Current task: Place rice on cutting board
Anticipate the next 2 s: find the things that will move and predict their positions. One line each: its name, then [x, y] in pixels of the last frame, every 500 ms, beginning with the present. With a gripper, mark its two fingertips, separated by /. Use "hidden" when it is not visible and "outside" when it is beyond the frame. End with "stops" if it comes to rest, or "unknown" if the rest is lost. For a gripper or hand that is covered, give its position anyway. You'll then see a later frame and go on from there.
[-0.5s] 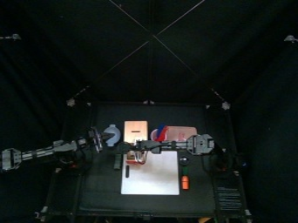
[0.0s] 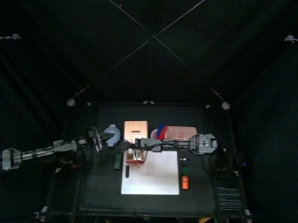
right gripper: [137, 154]/[137, 149] [139, 151]/[140, 146] [148, 156]/[151, 152] [157, 164]/[161, 162] [166, 173]/[171, 171]

